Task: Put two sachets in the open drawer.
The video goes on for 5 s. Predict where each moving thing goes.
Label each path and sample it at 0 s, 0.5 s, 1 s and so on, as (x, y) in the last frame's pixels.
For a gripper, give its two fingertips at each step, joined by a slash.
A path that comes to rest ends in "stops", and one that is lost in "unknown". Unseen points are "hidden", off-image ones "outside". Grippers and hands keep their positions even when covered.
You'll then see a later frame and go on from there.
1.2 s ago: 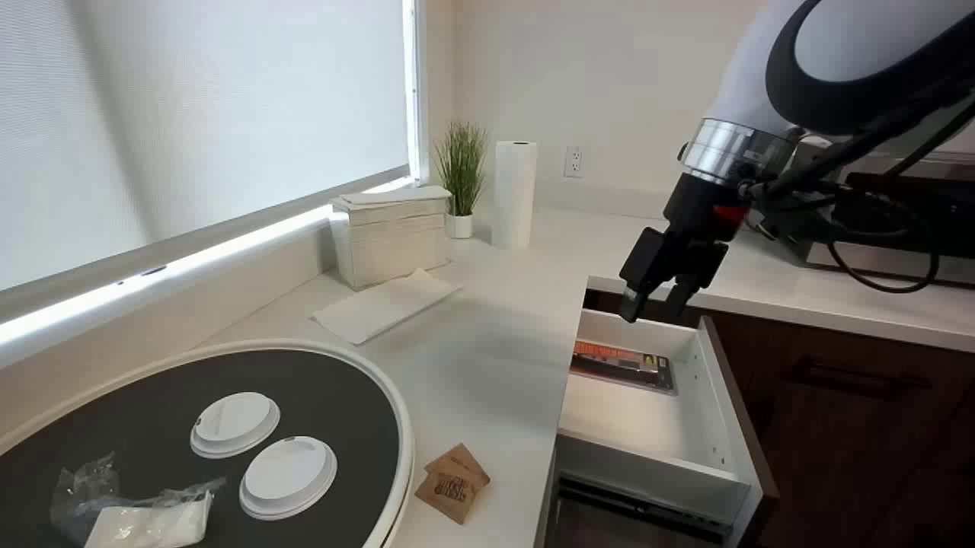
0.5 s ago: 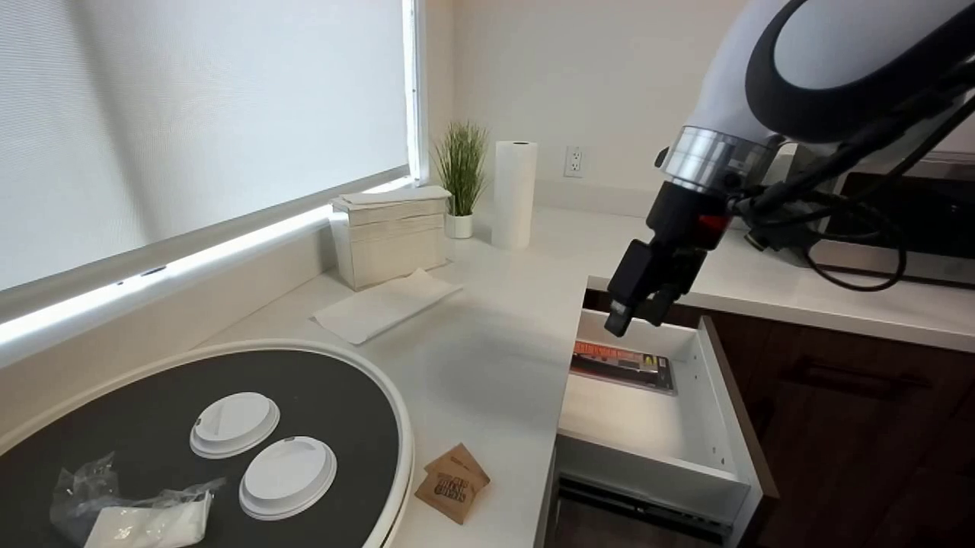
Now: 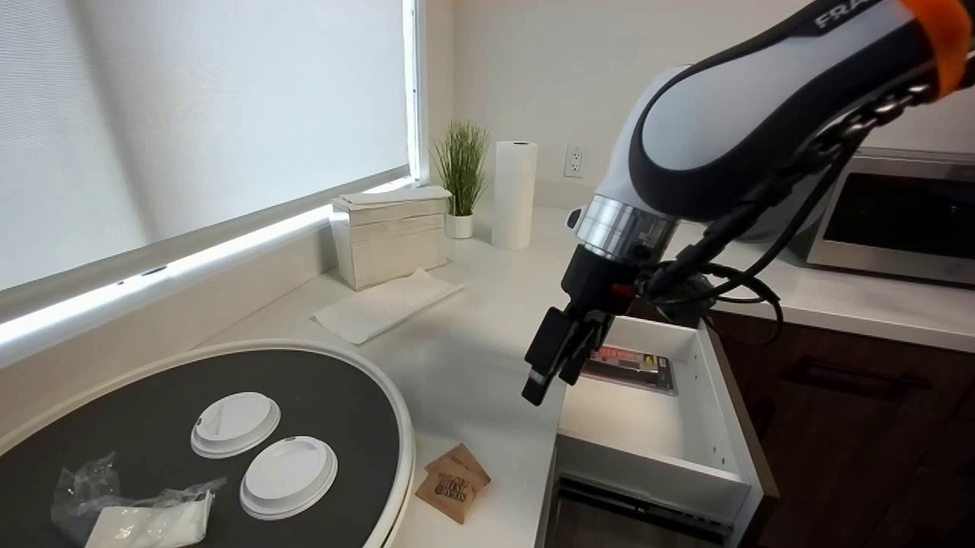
brown printed sachet: (446, 490) (446, 490) (446, 490) (446, 490) (446, 490) (446, 490) (446, 490) (445, 490) (451, 451) (506, 364) (582, 323)
brown printed sachet: (457, 472) (457, 472) (457, 472) (457, 472) (457, 472) (457, 472) (456, 474) (453, 474) (459, 436) (515, 351) (591, 312)
gripper: (566, 380)/(534, 399) (552, 379)/(521, 399) (507, 420)/(476, 444) (489, 433)/(457, 453) (475, 441)/(445, 464) (474, 445)/(451, 469) (470, 456)/(454, 477) (458, 479)/(453, 487) (453, 461)/(450, 465) (510, 347)/(506, 348) (604, 314)/(600, 315)

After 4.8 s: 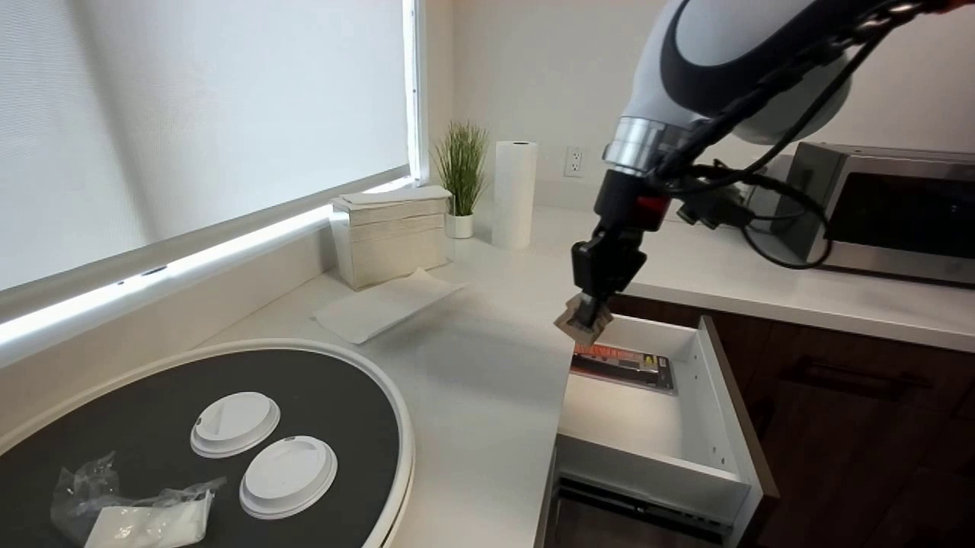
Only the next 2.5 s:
brown printed sachet: (579, 323) (590, 322) (643, 318) (671, 351) (646, 391) (617, 431)
brown printed sachet: (588, 312) (599, 312) (652, 311) (678, 346) (655, 386) (629, 427)
gripper: (591, 320)/(587, 321) (597, 319)/(593, 320) (651, 314)/(647, 315) (684, 347)/(680, 347) (656, 377)/(642, 378) (692, 314)/(660, 324)

